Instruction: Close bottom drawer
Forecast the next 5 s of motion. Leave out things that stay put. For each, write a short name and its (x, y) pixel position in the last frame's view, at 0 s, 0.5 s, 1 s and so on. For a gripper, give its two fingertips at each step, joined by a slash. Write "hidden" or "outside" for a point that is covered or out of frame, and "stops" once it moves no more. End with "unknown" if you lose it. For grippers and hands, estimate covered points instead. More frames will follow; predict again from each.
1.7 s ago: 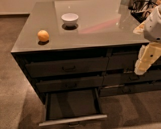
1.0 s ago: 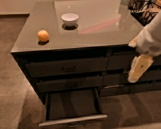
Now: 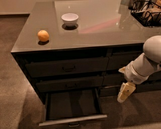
white robot gripper with yellow fingers: (119, 71)/(120, 101) (114, 82)/(115, 110) (109, 94)/(110, 120) (106, 96)/(108, 122) (99, 101)/(102, 126) (91, 109)/(97, 128) (88, 111)/(96, 128) (86, 115)/(93, 128) (84, 125)/(88, 128) (84, 128)/(87, 128) (84, 128)/(86, 128)

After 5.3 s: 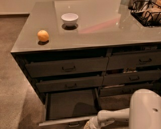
dark gray drawer with handle: (72, 106) (72, 106) (72, 105) (72, 103) (72, 101) (72, 100) (72, 96) (72, 94) (71, 92) (71, 91) (71, 90)
white robot gripper with yellow fingers: (84, 128)/(85, 128) (84, 125)/(85, 127) (84, 120)/(85, 122) (84, 115)/(85, 118) (83, 113)/(84, 115) (83, 110)/(83, 112) (81, 106)/(81, 108) (80, 103)/(80, 105) (79, 100)/(80, 102) (79, 99)/(80, 101) (80, 97)/(80, 99)

